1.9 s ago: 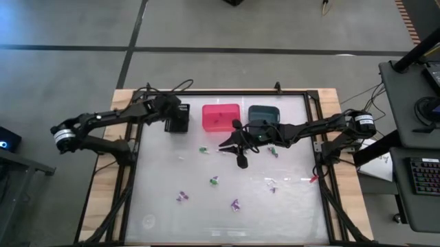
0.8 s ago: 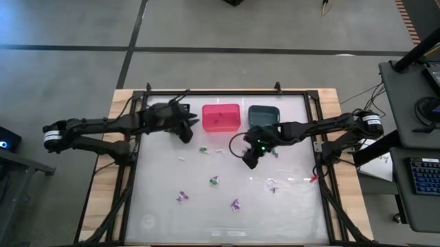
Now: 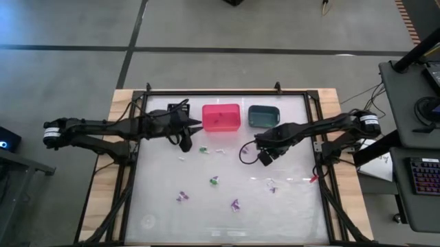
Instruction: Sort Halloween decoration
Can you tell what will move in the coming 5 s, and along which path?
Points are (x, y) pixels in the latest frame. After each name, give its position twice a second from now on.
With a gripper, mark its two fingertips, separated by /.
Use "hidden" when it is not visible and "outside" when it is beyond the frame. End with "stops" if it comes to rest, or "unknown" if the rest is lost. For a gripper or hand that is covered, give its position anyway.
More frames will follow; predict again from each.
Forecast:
robot's left gripper: (202, 123)/(203, 127) (201, 123)/(203, 127) (202, 123)/(203, 127) (202, 123)/(203, 127) (201, 123)/(203, 127) (202, 123)/(203, 127) (196, 109)/(198, 113) (196, 106)/(197, 110) (197, 121)/(197, 124) (199, 138)/(199, 142) (197, 149)/(197, 152)
robot's right gripper: (274, 154)/(275, 153) (275, 156)/(277, 155) (276, 156)/(276, 155) (280, 154)/(280, 154) (257, 146)/(257, 146) (230, 123)/(230, 123) (230, 108)/(230, 108) (232, 111)/(232, 111) (231, 112)/(233, 108) (236, 121)/(238, 117) (235, 134)/(236, 129)

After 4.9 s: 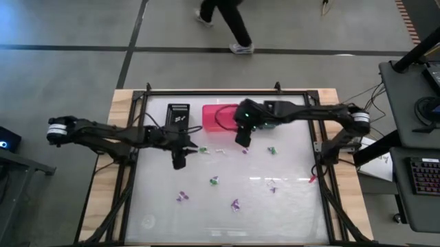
small green decoration: (203, 150) (203, 150) (203, 150) (203, 150) (204, 150) (208, 143) (212, 138) (214, 137) (214, 137) (214, 136) hidden
robot's left gripper: (197, 148)/(197, 151) (199, 150)/(200, 155) (202, 148)/(202, 153) (202, 147)/(203, 152) (202, 150)/(202, 151) (206, 144)/(206, 145) (211, 137)/(211, 137) (213, 137)/(214, 138) (214, 137)/(214, 137) (213, 136)/(214, 139) (210, 137)/(212, 144)
robot's right gripper: (235, 131)/(237, 127) (233, 138)/(234, 133) (233, 138)/(234, 133) (233, 139)/(234, 134) (233, 139)/(234, 134) (229, 142)/(230, 136) (216, 140)/(217, 135) (215, 140)/(215, 135) (215, 138)/(216, 136) (216, 137)/(216, 137) (236, 124)/(236, 123)

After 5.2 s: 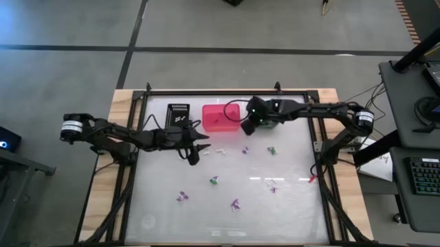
robot's left gripper: (209, 138)/(210, 144) (205, 140)/(206, 146) (185, 151)/(185, 158) (182, 153)/(183, 160) (180, 156)/(180, 161) (182, 155)/(182, 156) (186, 127)/(186, 127) (178, 116)/(178, 116) (178, 117)/(178, 118) (178, 115)/(179, 118) (196, 128)/(197, 132)
robot's right gripper: (251, 120)/(251, 119) (255, 117)/(259, 115) (255, 117)/(260, 114) (254, 118)/(259, 115) (254, 118)/(259, 115) (254, 118)/(259, 115) (253, 120)/(258, 117) (252, 122)/(257, 119) (246, 123)/(250, 119) (239, 136)/(242, 131) (241, 172)/(241, 166)

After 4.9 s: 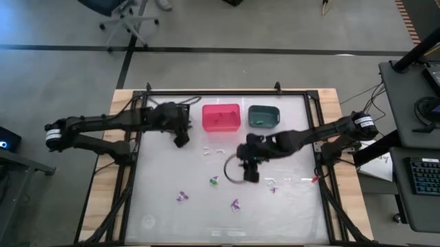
robot's left gripper: (191, 123)/(193, 127) (204, 146)/(204, 151) (209, 163)/(209, 167) (213, 168)/(213, 173) (213, 168)/(213, 173) (213, 168)/(213, 173) (213, 168)/(213, 173) (213, 168)/(213, 173) (211, 165)/(210, 170) (203, 141)/(205, 146) (202, 139)/(203, 143)
robot's right gripper: (240, 166)/(240, 160) (240, 189)/(239, 183) (241, 200)/(240, 194) (238, 203)/(237, 197) (236, 202)/(235, 196) (235, 201)/(234, 195) (234, 200)/(233, 196) (232, 192)/(232, 192) (224, 166)/(224, 166) (229, 112)/(229, 112) (225, 107)/(225, 107)

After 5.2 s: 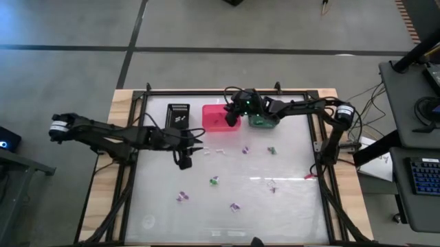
robot's left gripper: (203, 143)/(203, 148) (202, 149)/(203, 153) (205, 151)/(207, 157) (206, 151)/(207, 156) (206, 155)/(206, 155) (193, 133)/(193, 133) (177, 114)/(177, 114) (176, 114)/(177, 115) (184, 116)/(185, 117) (196, 121)/(197, 123) (197, 125)/(198, 127)
robot's right gripper: (224, 108)/(226, 106) (223, 124)/(226, 120) (224, 137)/(225, 133) (224, 137)/(225, 133) (225, 138)/(226, 134) (225, 138)/(226, 135) (225, 139)/(226, 136) (225, 143)/(225, 140) (234, 155)/(235, 153) (263, 161)/(264, 159) (272, 155)/(274, 153)

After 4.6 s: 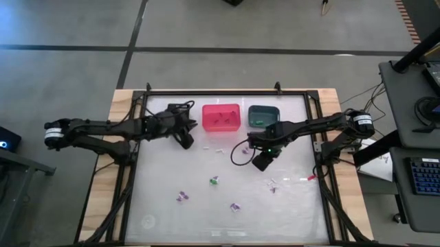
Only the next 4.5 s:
robot's right gripper: (266, 161)/(268, 159) (272, 153)/(274, 151) (273, 150)/(275, 148) (271, 150)/(274, 149) (271, 150)/(272, 149) (269, 148)/(269, 148) (269, 149)/(269, 148) (270, 154)/(273, 150) (270, 152)/(271, 151) (267, 146)/(267, 146)

